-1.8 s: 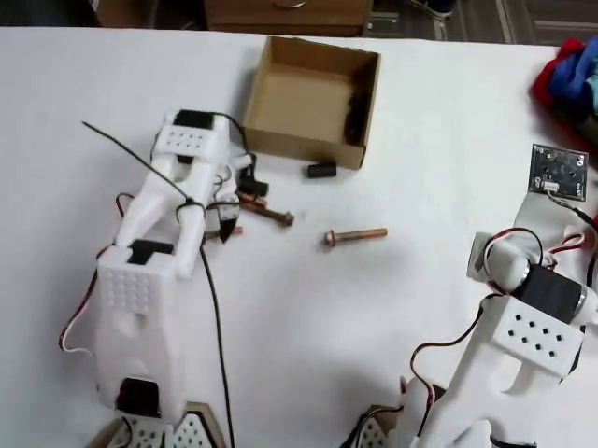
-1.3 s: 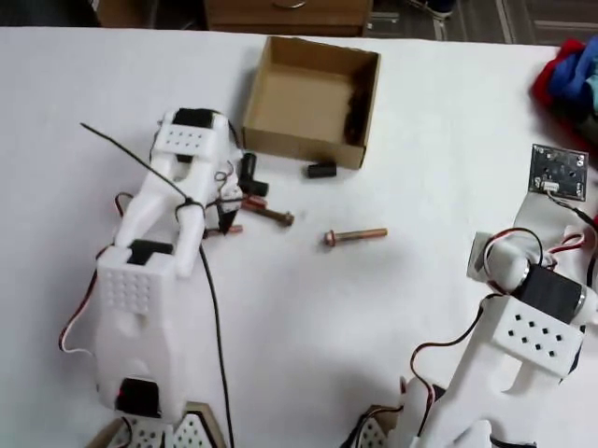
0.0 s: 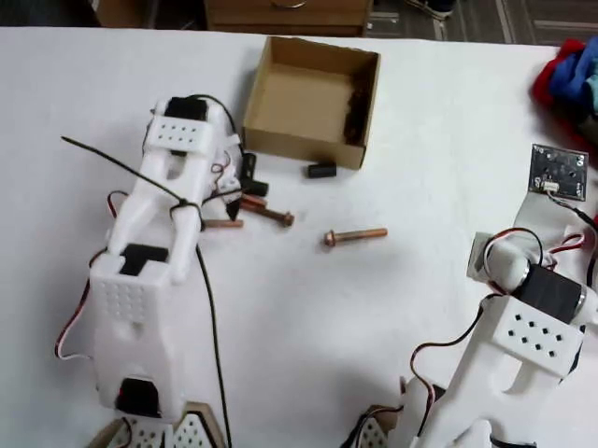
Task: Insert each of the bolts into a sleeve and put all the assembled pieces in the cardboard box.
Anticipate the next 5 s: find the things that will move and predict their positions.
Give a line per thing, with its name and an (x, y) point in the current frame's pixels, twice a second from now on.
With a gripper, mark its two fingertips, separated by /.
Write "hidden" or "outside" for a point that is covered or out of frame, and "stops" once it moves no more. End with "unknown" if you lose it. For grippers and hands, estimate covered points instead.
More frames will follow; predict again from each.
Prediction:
copper bolt: (213, 223) (212, 225) (202, 250) (201, 249) (203, 245) (204, 242) hidden hidden (251, 108) (310, 103) (341, 118)
black sleeve: hidden hidden hidden hidden hidden hidden hidden (442, 234) (369, 198) (344, 193) (347, 194)
left gripper: (192, 222)/(234, 221) (174, 238)/(224, 224) (184, 243)/(202, 243) (196, 241)/(207, 244) (199, 236)/(210, 239) (200, 233)/(213, 236) (206, 223)/(218, 226) (201, 135)/(215, 137) (235, 100)/(249, 102) (304, 90)/(320, 94) (336, 103)/(353, 110)
right gripper: (500, 254)/(515, 259) (500, 254)/(515, 259) (500, 254)/(515, 259) (500, 254)/(515, 259) (500, 254)/(515, 259) (500, 254)/(515, 259) (500, 254)/(515, 259) (445, 240)/(464, 239) (358, 194)/(379, 190) (332, 188)/(353, 184) (334, 188)/(355, 185)

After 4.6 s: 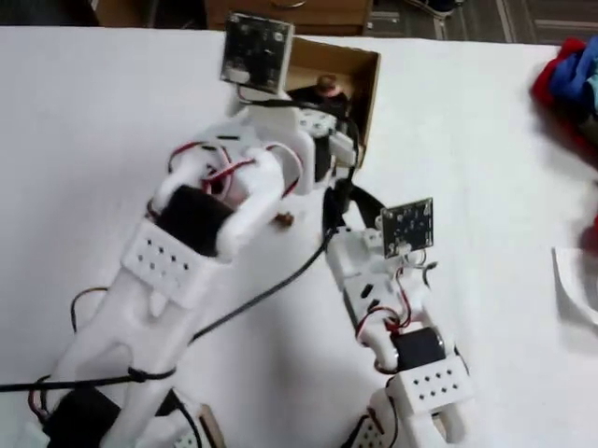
copper bolt: (324, 102) (345, 122) (353, 127) (353, 128) (358, 134) (359, 154) (349, 143) (360, 152) (360, 171) (361, 185) (368, 183)
black sleeve: (342, 194) (348, 193) (355, 190) (359, 190) (360, 191) hidden (358, 191) hidden hidden hidden (368, 188)
left gripper: (320, 88)/(335, 93) (340, 107)/(357, 114) (349, 113)/(366, 120) (349, 113)/(366, 121) (354, 119)/(372, 128) (355, 141)/(372, 149) (343, 131)/(360, 137) (354, 139)/(371, 147) (354, 159)/(369, 167) (343, 166)/(361, 176) (288, 139)/(318, 151)
right gripper: (330, 189)/(351, 186) (335, 188)/(356, 184) (343, 185)/(364, 182) (348, 185)/(369, 181) (349, 186)/(370, 182) (349, 186)/(370, 182) (347, 186)/(368, 182) (351, 185)/(373, 181) (350, 185)/(371, 181) (350, 184)/(371, 181) (353, 176)/(375, 172)

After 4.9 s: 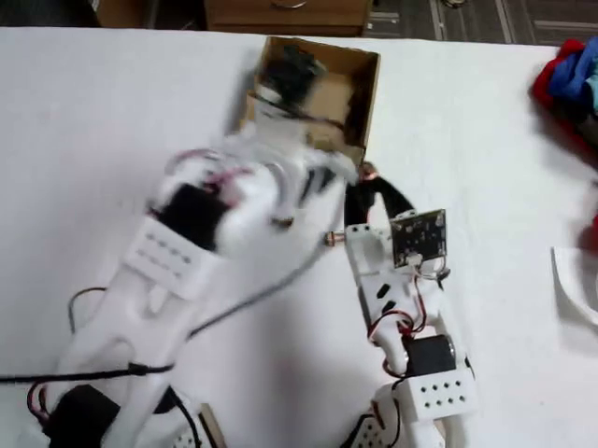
copper bolt: (368, 183) hidden hidden hidden (337, 117) (340, 116) (342, 116) hidden hidden hidden hidden
black sleeve: (368, 188) hidden hidden hidden hidden hidden (342, 114) hidden hidden hidden hidden
left gripper: (301, 133)/(332, 147) (238, 160)/(264, 168) (174, 186)/(197, 189) (162, 193)/(184, 195) (163, 193)/(184, 195) (163, 193)/(184, 195) (160, 193)/(182, 195) (150, 193)/(171, 192) (139, 193)/(160, 190) (129, 193)/(150, 188) (125, 193)/(146, 188)
right gripper: (354, 182)/(377, 178) (349, 150)/(369, 148) (345, 118)/(362, 117) (332, 115)/(349, 114) (330, 117)/(353, 116) (356, 119)/(382, 119) (378, 121)/(405, 123) (358, 130)/(384, 129) (338, 138)/(363, 134) (316, 148)/(340, 141) (283, 166)/(307, 155)

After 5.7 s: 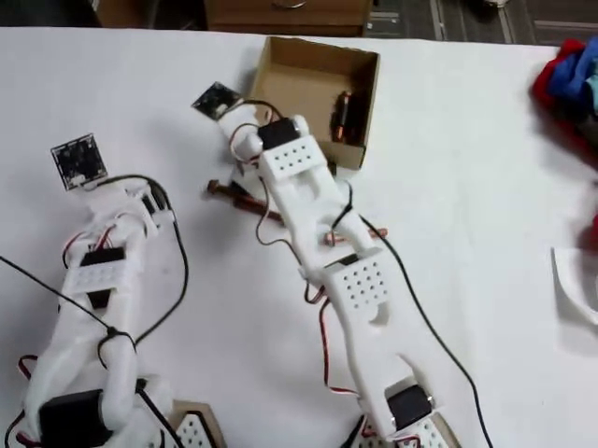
copper bolt: (237, 195) (233, 202) (230, 209) (229, 216) (231, 225) (233, 234) (235, 241) stops
dark copper bolt: (264, 212) (261, 217) (259, 221) (259, 225) (260, 233) (262, 240) (263, 246) (263, 246) (263, 246) (263, 246) hidden
left gripper: (119, 193)/(139, 188) (114, 194)/(135, 188) (98, 196)/(117, 188) (83, 199)/(101, 188) (83, 199)/(101, 188) (83, 199)/(101, 188) (95, 199)/(114, 190) (154, 198)/(177, 200) (206, 235)/(228, 249) (240, 232)/(254, 252) (253, 210)/(265, 226)
right gripper: (237, 190)/(262, 175) (234, 200)/(257, 183) (234, 207)/(256, 190) (235, 214)/(257, 197) (241, 219)/(261, 204) (247, 224)/(264, 212) (262, 221)/(277, 211) (309, 181)/(324, 173) (432, 235)/(448, 231) (470, 298)/(487, 298) (471, 305)/(488, 306)

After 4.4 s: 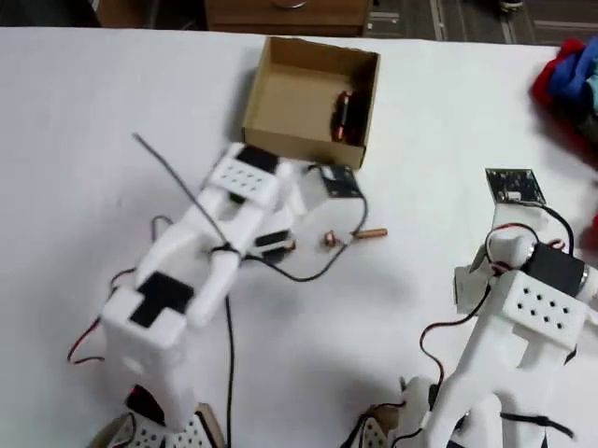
dark copper bolt: (263, 246) hidden hidden hidden hidden (253, 129) (320, 140) (322, 142) (342, 163) (344, 180) (345, 196)
black sleeve: hidden hidden hidden hidden hidden (335, 218) (335, 208) (346, 204) stops
left gripper: (237, 236)/(252, 258) (251, 215)/(263, 231) (264, 193)/(274, 204) (269, 168)/(278, 175) (251, 140)/(265, 146) (245, 114)/(262, 118) (314, 125)/(332, 133) (316, 127)/(334, 134) (335, 146)/(352, 155) (318, 151)/(339, 160) (301, 156)/(326, 164)
right gripper: (470, 297)/(487, 297) (471, 304)/(488, 304) (472, 310)/(488, 312) (453, 298)/(470, 298) (386, 253)/(406, 248) (322, 217)/(345, 211) (323, 207)/(346, 201) (334, 203)/(356, 196) stops

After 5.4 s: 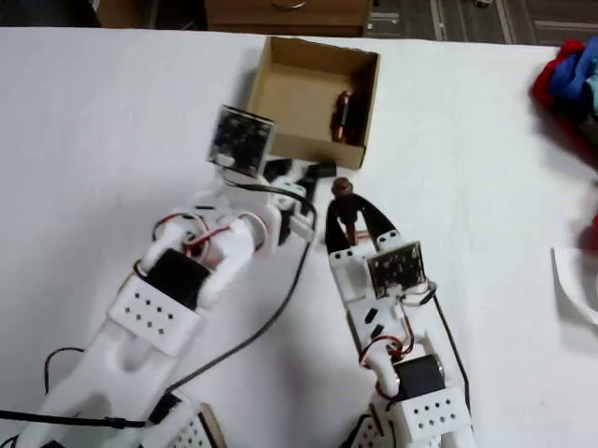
dark copper bolt: (347, 209) (359, 148) (337, 122) (323, 106) hidden (327, 117) (327, 117) (327, 117) (327, 117) hidden hidden
black sleeve: (347, 207) (359, 154) hidden hidden hidden (327, 112) (327, 112) (327, 112) (327, 112) hidden hidden
left gripper: (288, 161)/(315, 168) (163, 170)/(187, 172) (160, 204)/(184, 207) (159, 225)/(182, 228) (159, 225)/(182, 228) (159, 225)/(182, 228) (159, 225)/(182, 228) (159, 225)/(182, 228) (159, 225)/(182, 228) (134, 226)/(156, 224) (109, 226)/(129, 220)
right gripper: (334, 202)/(356, 196) (348, 151)/(368, 147) (328, 123)/(348, 121) (316, 107)/(335, 107) (315, 108)/(339, 108) (377, 101)/(402, 106) (384, 90)/(406, 91) (380, 79)/(400, 79) (376, 72)/(392, 73) (347, 105)/(365, 102) (318, 139)/(338, 130)

